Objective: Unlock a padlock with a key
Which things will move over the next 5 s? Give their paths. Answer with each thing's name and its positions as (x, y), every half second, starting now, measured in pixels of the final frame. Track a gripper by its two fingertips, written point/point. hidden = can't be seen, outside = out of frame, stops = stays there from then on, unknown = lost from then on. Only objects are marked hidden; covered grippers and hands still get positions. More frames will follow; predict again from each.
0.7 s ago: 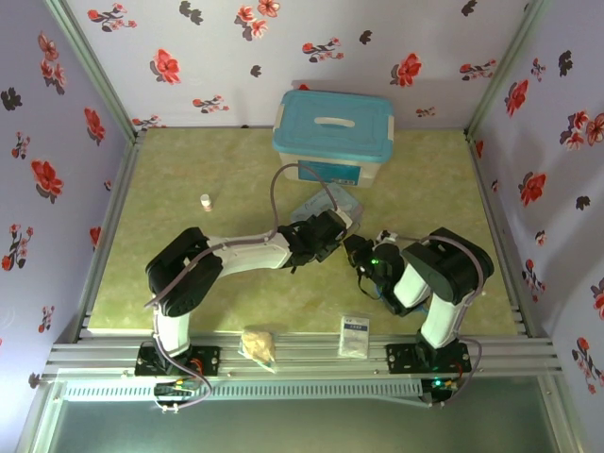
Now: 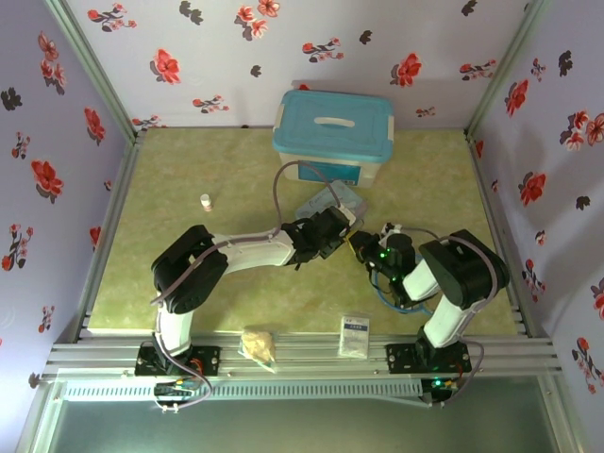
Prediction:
grey-blue tin box: (331, 210) (317, 207) (302, 204) (296, 204) (296, 205) (295, 206) (296, 204) stops
brass padlock with key: (351, 243) (357, 238) (362, 233) (349, 230) (323, 229) (308, 230) (307, 228) hidden hidden hidden (342, 235)
robot's left gripper: (320, 223)/(333, 236) (313, 218)/(326, 230) (295, 212)/(310, 223) (285, 213)/(305, 228) (263, 183)/(292, 187) (282, 183)/(307, 189) (286, 181)/(307, 187) (289, 181)/(308, 188) (281, 181)/(303, 188) (268, 177)/(293, 183) (264, 221)/(296, 230)
robot's right gripper: (350, 235)/(351, 237) (352, 240)/(354, 242) (354, 229)/(357, 234) (336, 223)/(345, 225) (317, 240)/(331, 233) (305, 236)/(320, 227) (306, 229)/(319, 223) (329, 219)/(341, 218) (340, 223)/(355, 222) (347, 241)/(365, 242) (342, 224)/(363, 230)

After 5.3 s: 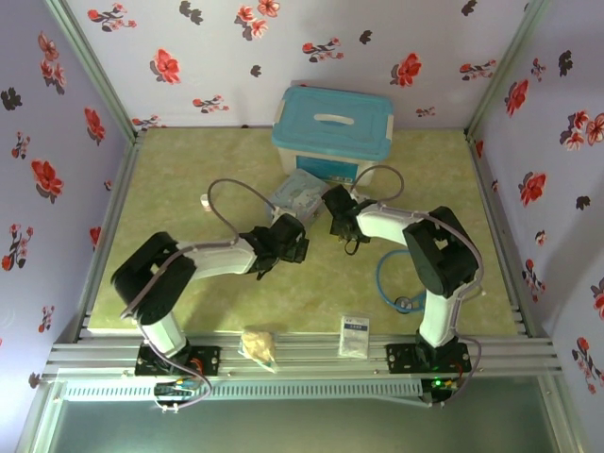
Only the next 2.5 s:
brass padlock with key: (342, 236) hidden (360, 241) stops
robot's left gripper: (270, 234)/(301, 241) (247, 230)/(278, 229) (225, 216)/(257, 210) (166, 207)/(201, 204) (157, 211)/(190, 206) (163, 209)/(196, 205)
robot's right gripper: (343, 226)/(363, 230) (357, 250)/(377, 252) (361, 229)/(385, 231) (422, 221)/(455, 231) (418, 205)/(450, 214) (413, 204)/(445, 212)

